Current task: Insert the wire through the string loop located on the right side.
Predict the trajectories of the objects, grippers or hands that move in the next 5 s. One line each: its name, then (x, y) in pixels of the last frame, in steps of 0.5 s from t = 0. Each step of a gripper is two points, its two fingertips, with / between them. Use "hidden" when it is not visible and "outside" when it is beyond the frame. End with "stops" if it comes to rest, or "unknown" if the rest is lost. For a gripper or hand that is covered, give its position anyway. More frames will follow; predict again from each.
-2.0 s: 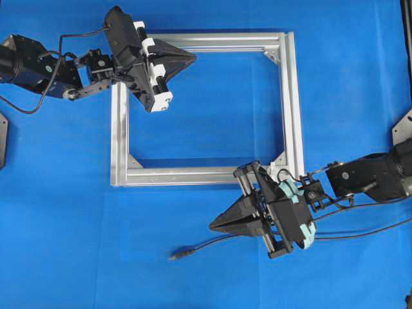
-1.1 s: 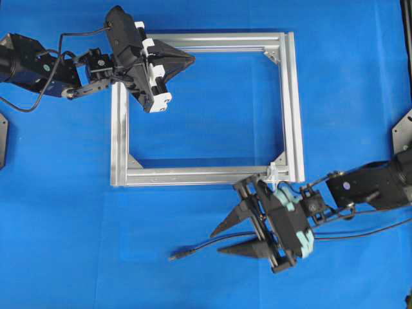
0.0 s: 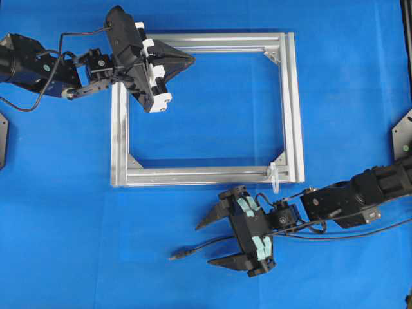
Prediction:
black wire with plug: (292, 238) (291, 236) (291, 236) (292, 235) (293, 234) (293, 234) (293, 234) (306, 225) (326, 209) (345, 194) (350, 174)
right gripper: (195, 229)/(207, 262) (201, 243)/(202, 247) (202, 243)/(202, 247) (203, 243)/(203, 246) (204, 242)/(205, 245) (205, 242)/(205, 245) (205, 242)/(205, 245) (232, 232)/(233, 236) (275, 215)/(275, 218) (312, 197)/(313, 200) (322, 174)/(322, 178)

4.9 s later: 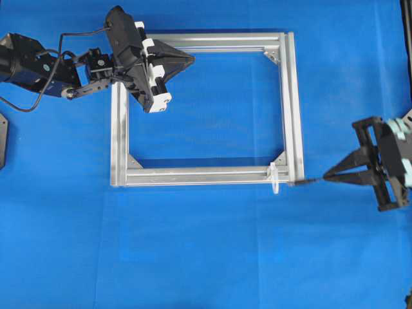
black wire with plug: (350, 175) (347, 169) (347, 169) (347, 169) (347, 169) (347, 169) (344, 172) (332, 177) (330, 177) stops
left gripper: (194, 58)/(194, 61) (194, 58)/(194, 61) (194, 58)/(194, 61) (194, 58)/(194, 61) (194, 58)/(194, 61) (194, 58)/(194, 61) (194, 57)/(194, 59) (194, 57)/(194, 59) (199, 82)/(199, 84) (208, 106)/(208, 109) (229, 128)/(229, 131)
right gripper: (323, 176)/(323, 179) (316, 167)/(317, 171) (316, 167)/(317, 171) (316, 167)/(317, 171) (316, 167)/(317, 171) (316, 167)/(317, 171) (309, 171)/(310, 174) (284, 176)/(284, 179) (280, 175)/(281, 179) stops

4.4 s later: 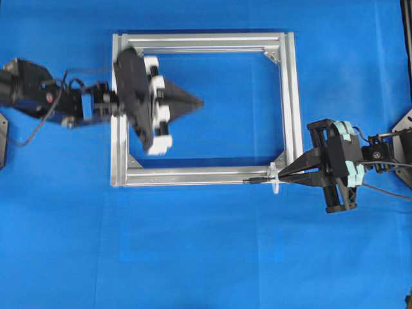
left gripper: (203, 102)/(203, 105) (225, 124)/(225, 127) (247, 146)/(247, 149) (268, 168)/(268, 171) (265, 159)/(267, 184) (263, 157)/(265, 191) (260, 161)/(262, 194) (261, 166)/(262, 193) (263, 173)/(263, 188) (264, 177)/(264, 185) (265, 180)/(265, 183)
right gripper: (278, 175)/(279, 178) (278, 175)/(279, 178) (278, 175)/(279, 178) (278, 175)/(279, 178) (278, 175)/(279, 178) (278, 175)/(279, 178) (278, 175)/(279, 178) (278, 175)/(279, 178) (278, 175)/(279, 178) (279, 171)/(281, 182) (278, 163)/(283, 191)

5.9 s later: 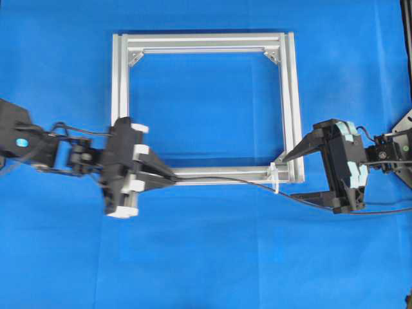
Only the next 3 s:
black wire with plug: (283, 194) (257, 186) (250, 183) (257, 180) (265, 177) stops
left gripper: (178, 178)/(177, 181) (126, 172)/(125, 176) (105, 166)/(104, 174) (103, 161)/(101, 181) (104, 153)/(100, 186) (105, 147)/(100, 182) (103, 144)/(97, 180)
right gripper: (283, 160)/(289, 196) (283, 161)/(290, 195) (282, 161)/(290, 196) (282, 160)/(290, 195) (284, 158)/(291, 194) (288, 155)/(297, 193) (291, 153)/(299, 192)

